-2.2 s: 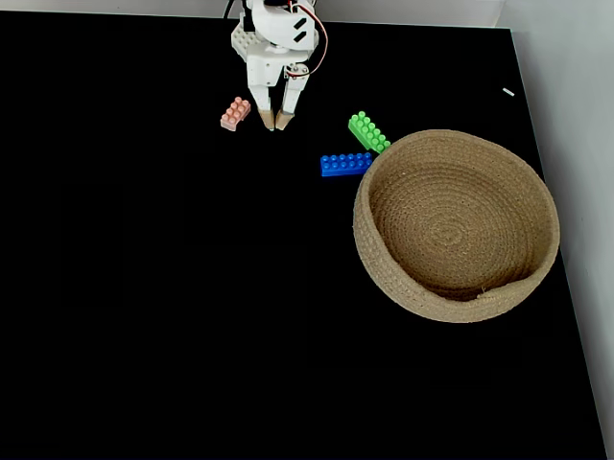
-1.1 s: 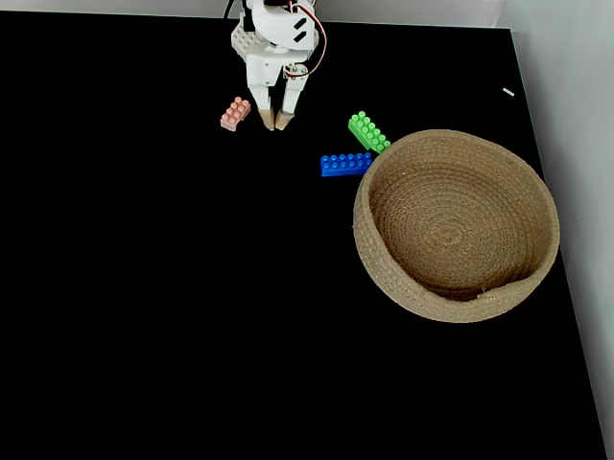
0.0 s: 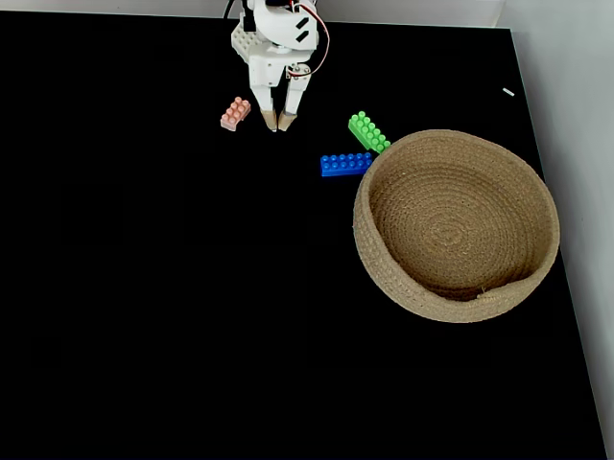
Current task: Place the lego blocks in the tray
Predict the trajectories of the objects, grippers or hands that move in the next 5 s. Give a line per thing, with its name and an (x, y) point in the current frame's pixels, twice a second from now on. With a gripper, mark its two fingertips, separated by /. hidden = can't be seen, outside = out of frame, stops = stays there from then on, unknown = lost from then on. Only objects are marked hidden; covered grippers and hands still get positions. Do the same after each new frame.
green lego block: (369, 133) (369, 133) (369, 133) (369, 133) (366, 136) (363, 139) (391, 178) (412, 215) (404, 232) stops
blue lego block: (346, 165) (346, 165) (346, 165) (346, 165) (338, 172) (329, 179) stops
white robot gripper: (274, 131)/(282, 130) (297, 107)/(350, 89) (318, 126)/(376, 101) (331, 141)/(385, 118) (340, 143)/(378, 127) (348, 146)/(371, 137) (382, 162)/(426, 147) (395, 171)/(458, 152) (326, 156)/(396, 148) (273, 157)/(336, 159) (284, 170)/(344, 170)

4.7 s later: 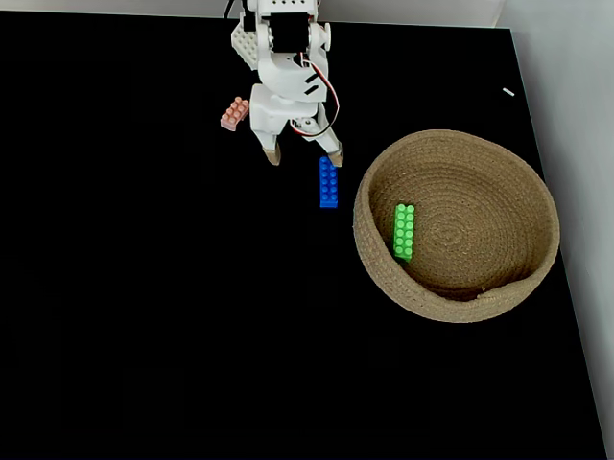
blue lego block: (328, 182) (328, 182) (319, 184) (359, 169) (396, 195) (402, 223) stops
white robot gripper: (276, 165)/(338, 166) (289, 173)/(348, 172) (297, 184)/(334, 185) (342, 172)/(375, 170) (387, 180)/(439, 163) (321, 156)/(391, 151) (217, 123)/(281, 139) (195, 113)/(248, 134) (199, 109)/(244, 130) (203, 114)/(237, 132) (208, 120)/(230, 133)

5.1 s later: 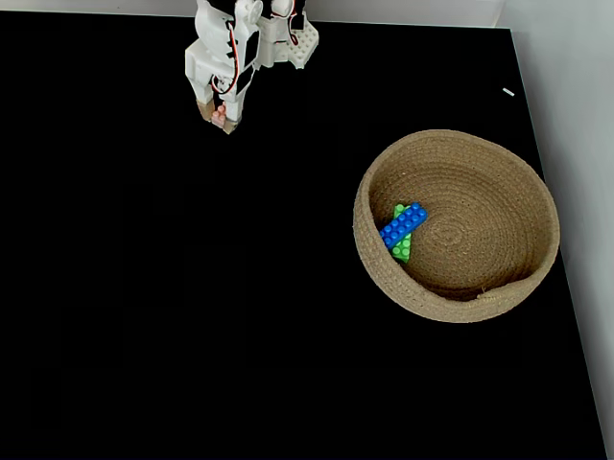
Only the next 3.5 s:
blue lego block: (402, 226) (402, 226) (402, 226) (405, 227) (412, 228) stops
pink lego block: (223, 114) (268, 119) (336, 149) (409, 205) (420, 242) (424, 257) stops
white robot gripper: (209, 121)/(228, 133) (253, 132)/(278, 138) (324, 165)/(352, 165) (369, 202)/(395, 198) (289, 180)/(304, 178) (260, 161)/(271, 161) (264, 143)/(277, 144) (268, 129)/(281, 130)

